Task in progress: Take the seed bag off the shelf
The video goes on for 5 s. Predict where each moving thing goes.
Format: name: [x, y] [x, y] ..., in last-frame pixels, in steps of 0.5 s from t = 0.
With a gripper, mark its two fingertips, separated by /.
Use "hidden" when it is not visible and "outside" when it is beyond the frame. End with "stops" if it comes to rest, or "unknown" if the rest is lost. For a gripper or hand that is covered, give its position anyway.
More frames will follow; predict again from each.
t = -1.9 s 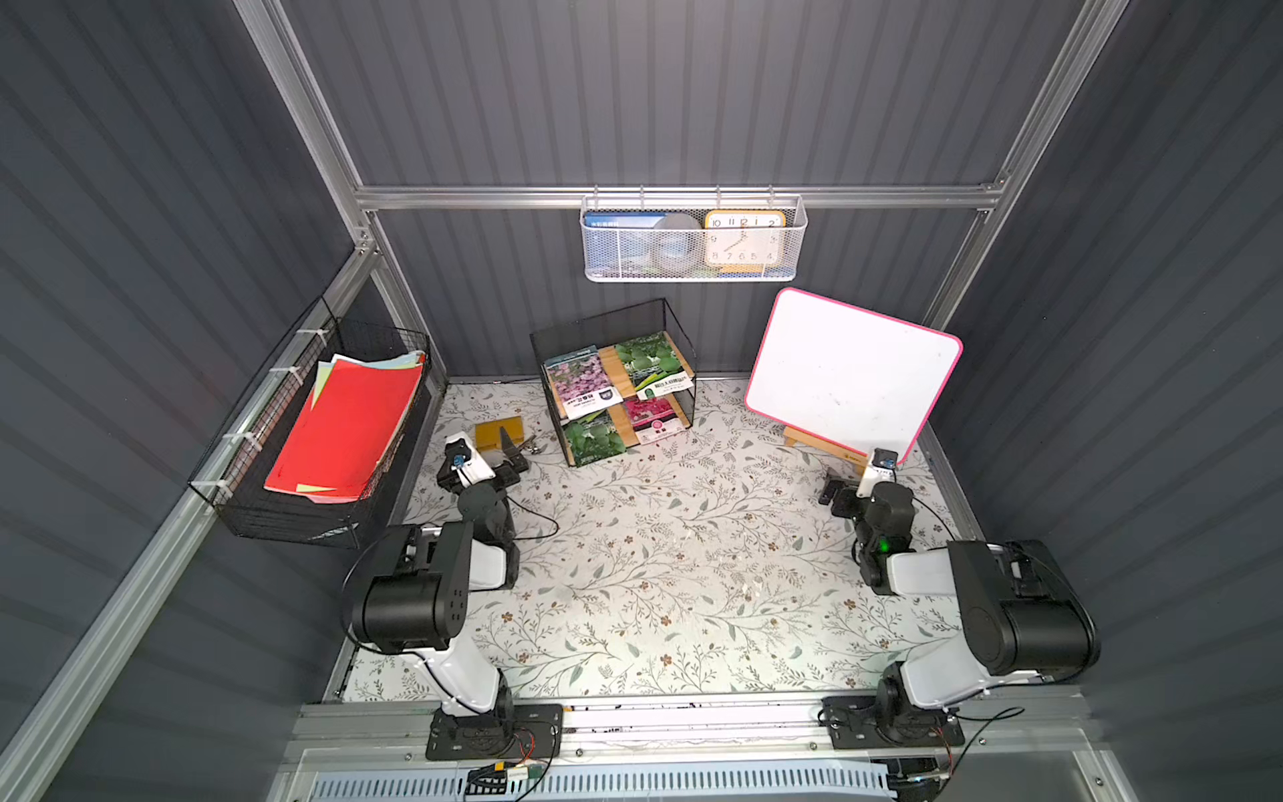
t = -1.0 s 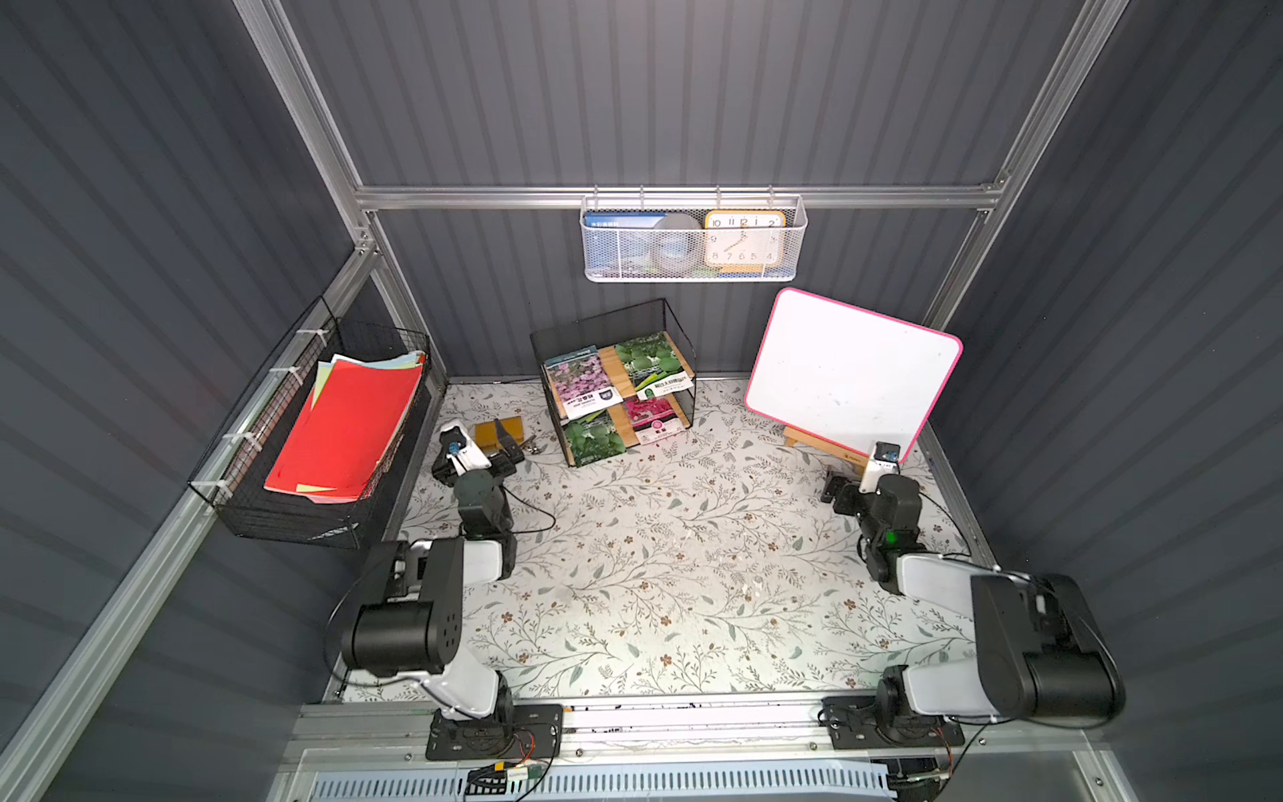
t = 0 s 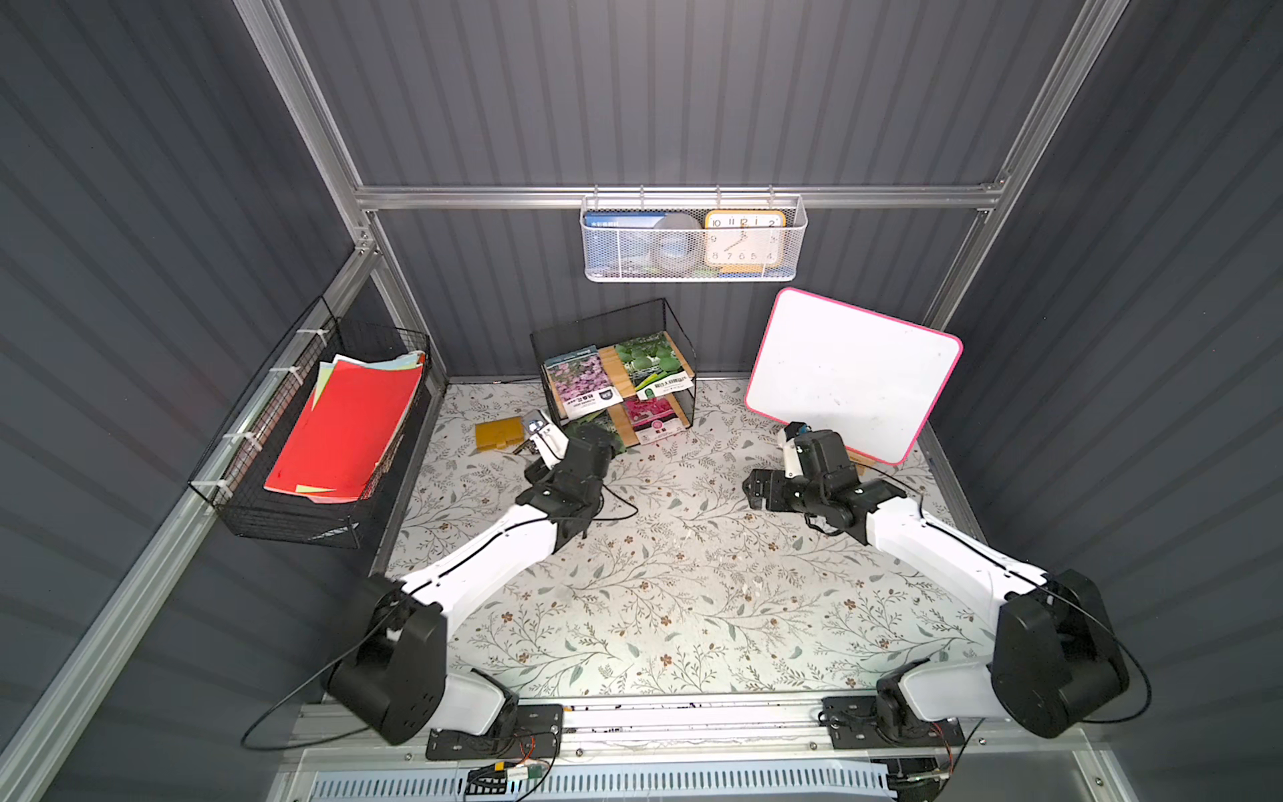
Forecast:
robot's left gripper: [545, 457]/[587, 428] [563, 472]/[603, 447] [543, 465]/[585, 444] [554, 455]/[594, 438] [554, 448]/[583, 434] [562, 444]/[576, 437] [564, 443]/[577, 438] [566, 442]/[578, 437] [568, 441]/[578, 437] [570, 441]/[578, 438] [582, 449]/[590, 447]
robot's right gripper: [743, 486]/[783, 486] [720, 464]/[756, 463] [710, 456]/[744, 453] [705, 459]/[738, 455] [699, 454]/[730, 451] [688, 421]/[715, 421] [679, 403]/[703, 401] [670, 402]/[687, 402] [677, 402]/[682, 401] [678, 402]/[683, 401] [688, 415]/[693, 414]

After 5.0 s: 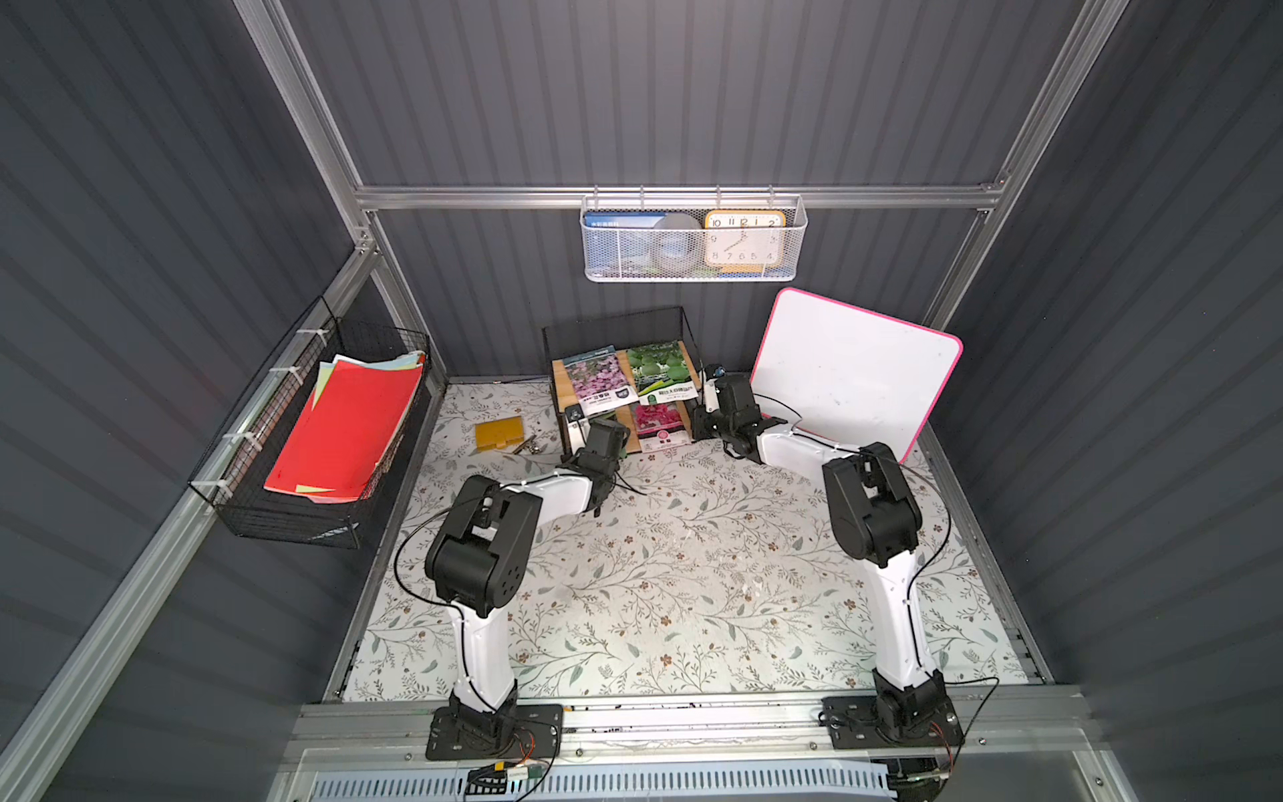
wire and wood shelf: [625, 391] [633, 404] [640, 414] [648, 423] [653, 430] [656, 428] [650, 426] [641, 426] stops
green seed bag with white label: [662, 373] [669, 384] [678, 393] [688, 405] [693, 413] [698, 412] [691, 411] [681, 410] [673, 411] stops
purple flower seed bag: [599, 381] [608, 394] [614, 404] [623, 415] [627, 423] [633, 416] [626, 410] [615, 410] [609, 414] stops
dark green seed bag: [597, 427] [600, 443] [606, 455] [615, 468] [619, 476] [618, 471] [613, 465] [606, 464] [603, 468] stops
pink seed bag: [660, 421] [667, 434] [674, 444] [682, 456] [687, 464] [686, 462] [681, 461] [675, 461] stops
robot's left gripper: [582, 449]/[590, 447] [588, 469]/[602, 465] [583, 496]/[616, 485] [600, 507]/[646, 491] [578, 511]/[624, 491] [556, 476]/[603, 450] [538, 480]/[588, 453] stops
robot's right gripper: [688, 415]/[693, 414] [700, 430]/[704, 429] [705, 434]/[710, 434] [716, 448]/[720, 448] [719, 456]/[724, 455] [724, 455]/[729, 455] [708, 459]/[713, 459] [706, 458]/[711, 458] [702, 458]/[707, 457] [701, 450]/[706, 450] [695, 476]/[722, 472]

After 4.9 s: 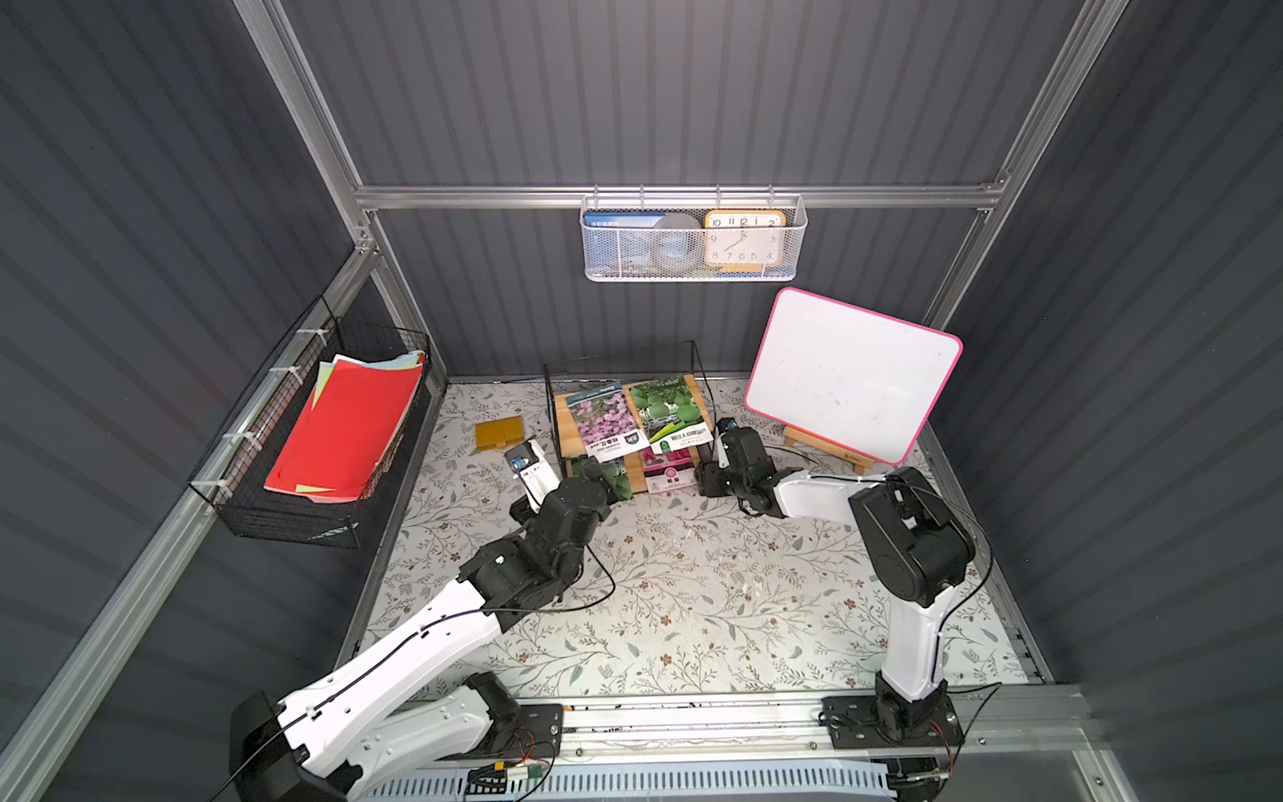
robot's left gripper: [541, 485]/[591, 458] [546, 484]/[596, 459] [569, 456]/[619, 432] [573, 430]/[618, 407] [627, 402]/[672, 384] [631, 415]/[675, 398] stops
robot's right gripper: [695, 474]/[719, 470] [709, 476]/[742, 472] [715, 512]/[748, 495] [708, 486]/[739, 464] [714, 480]/[745, 460] [739, 480]/[770, 463] stops

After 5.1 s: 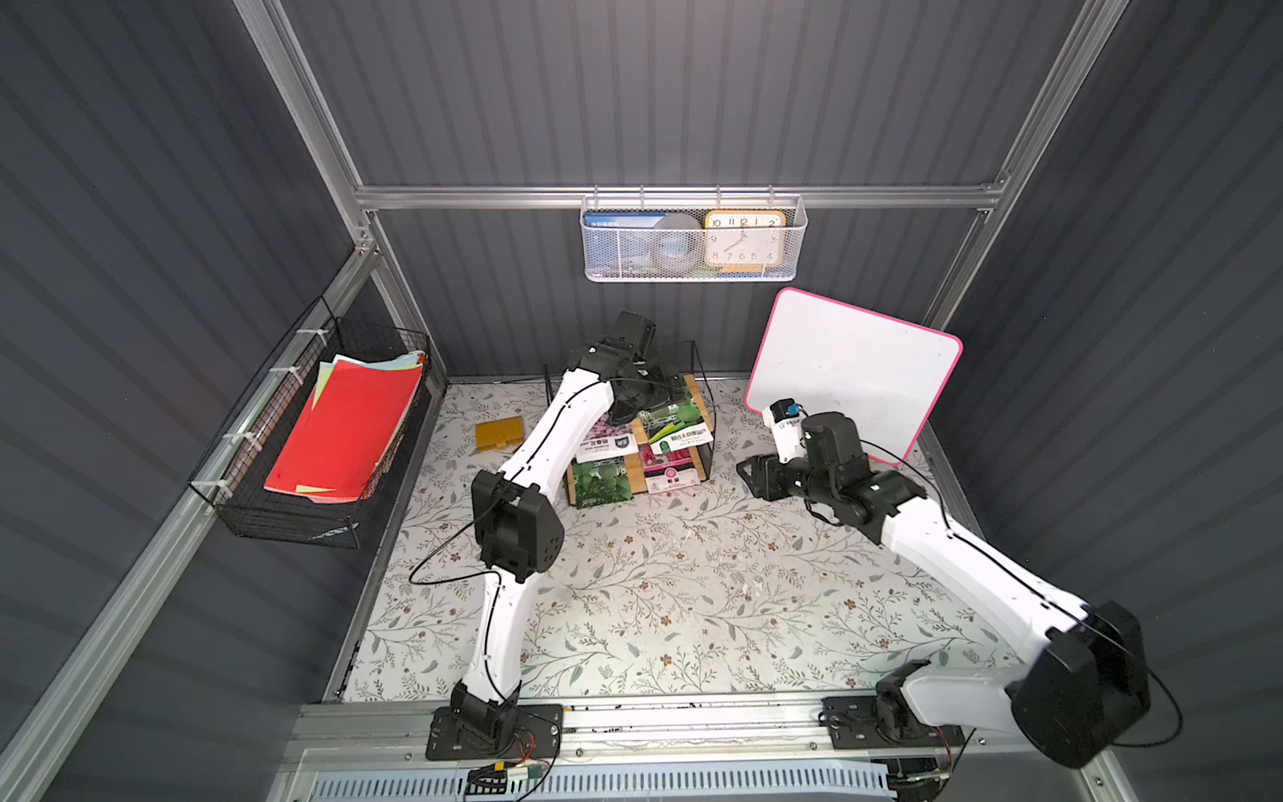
robot's left gripper: [637, 412]/[680, 395] [638, 411]/[681, 395] [638, 410]/[681, 393] [639, 409]/[681, 393] [645, 408]/[685, 392] [653, 409]/[687, 395] [658, 411]/[688, 397] [659, 411]/[681, 401] [662, 411]/[673, 406] [662, 411]/[665, 409] [657, 412]/[657, 412]
robot's right gripper: [737, 468]/[760, 461] [722, 456]/[730, 455] [717, 453]/[717, 453] [706, 445]/[706, 445] stops

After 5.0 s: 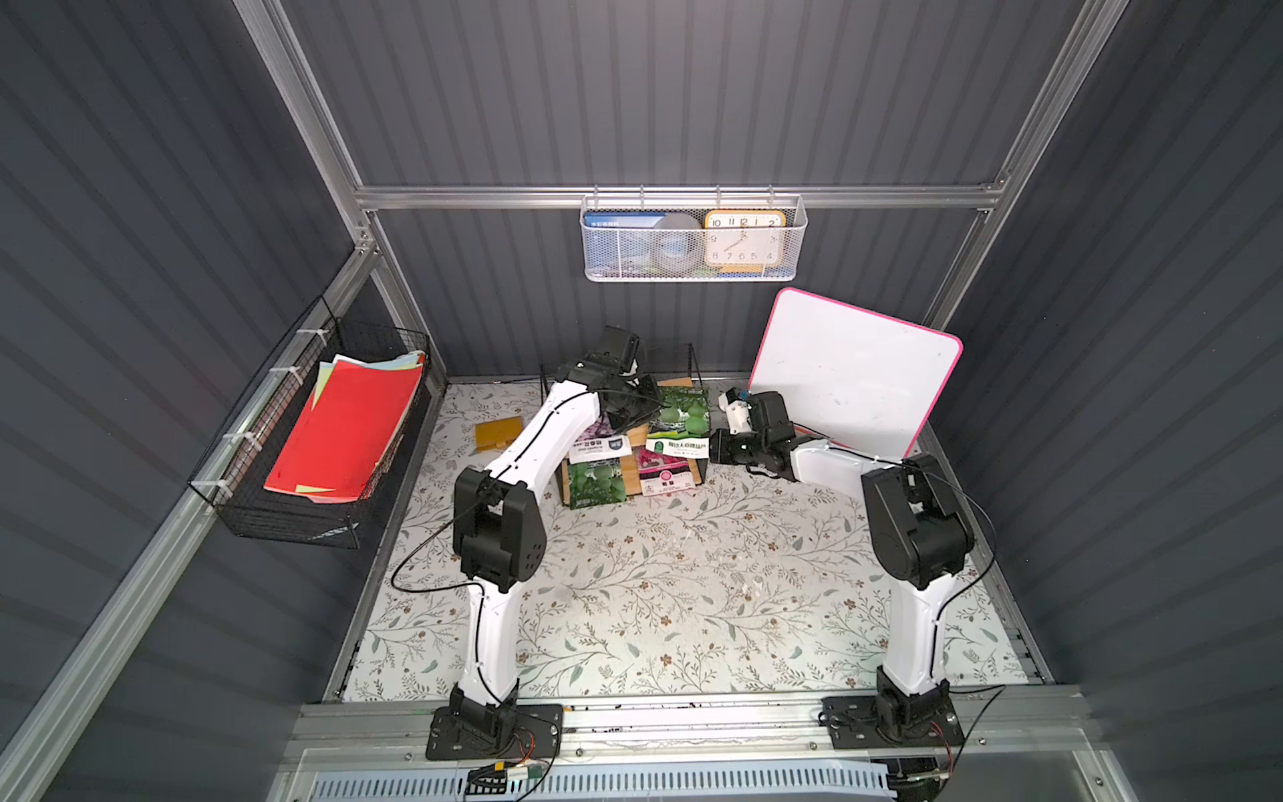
green seed bag with white label: [680, 423] [670, 416] [664, 413] [674, 442] [702, 505] [718, 533] [754, 547] [758, 551] stops
robot's left gripper: [657, 412]/[657, 412] [650, 390]/[650, 390] [639, 390]/[639, 390] [639, 447]/[639, 447] [674, 495]/[674, 495] [694, 526]/[694, 526] [733, 540]/[733, 540] [738, 544]/[738, 544] [737, 548]/[741, 544] [732, 550]/[755, 527] [685, 535]/[717, 508]
robot's right gripper: [700, 446]/[700, 446] [709, 432]/[709, 432] [742, 428]/[742, 428] [769, 435]/[769, 435] [777, 448]/[777, 448] [794, 448]/[794, 448] [809, 447]/[809, 447] [811, 446]/[811, 446] [806, 446]/[806, 446] stops

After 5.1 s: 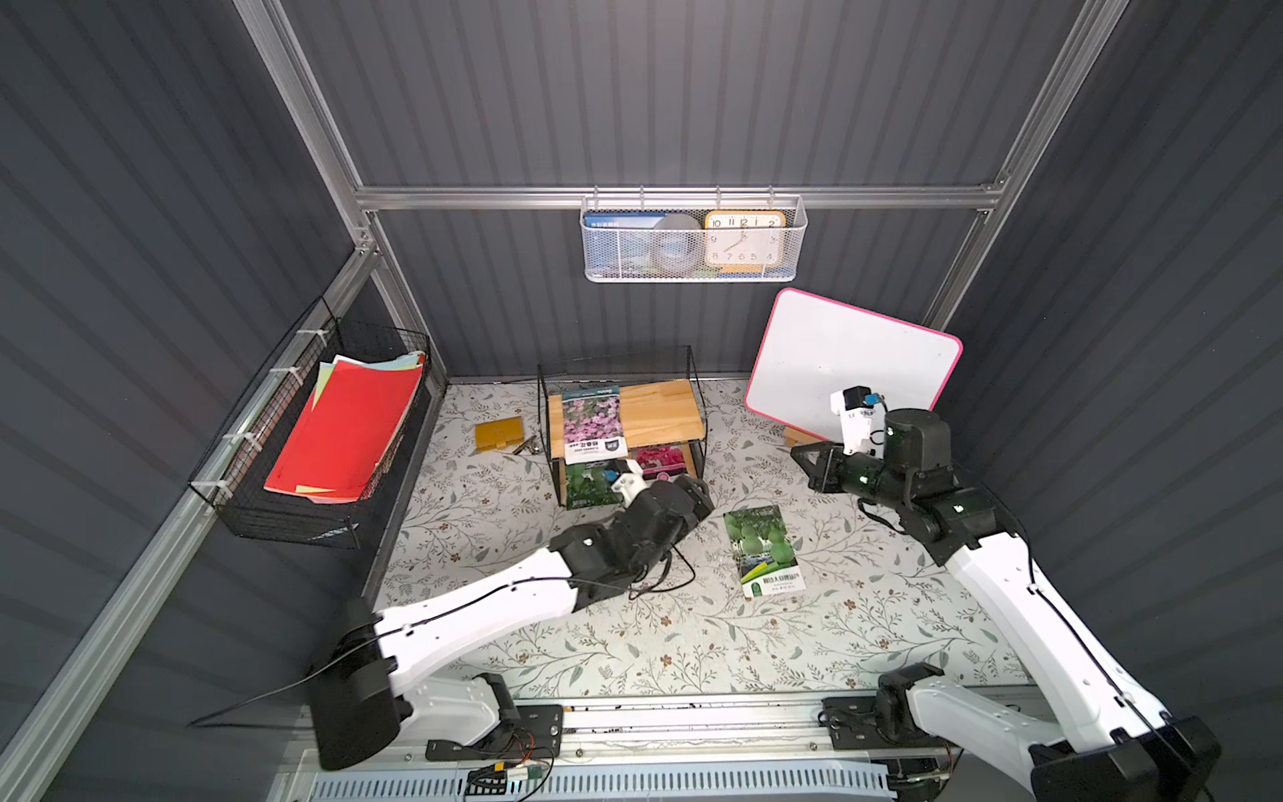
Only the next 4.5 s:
robot's left gripper: [668, 510]/[701, 480] [586, 486]/[586, 486] [516, 452]/[516, 452] [467, 346]/[467, 346] [436, 355]/[436, 355] [482, 400]/[482, 400] [500, 404]/[500, 404] [525, 417]/[525, 417] [537, 420]/[537, 420] [544, 425]/[544, 425]
robot's right gripper: [792, 451]/[792, 451] [727, 456]/[727, 456] [696, 461]/[696, 461] [685, 457]/[685, 457] [678, 450]/[678, 450] [645, 433]/[645, 433] [624, 428]/[635, 427] [612, 428]/[632, 429] [611, 424]/[632, 426] [605, 419]/[623, 422]

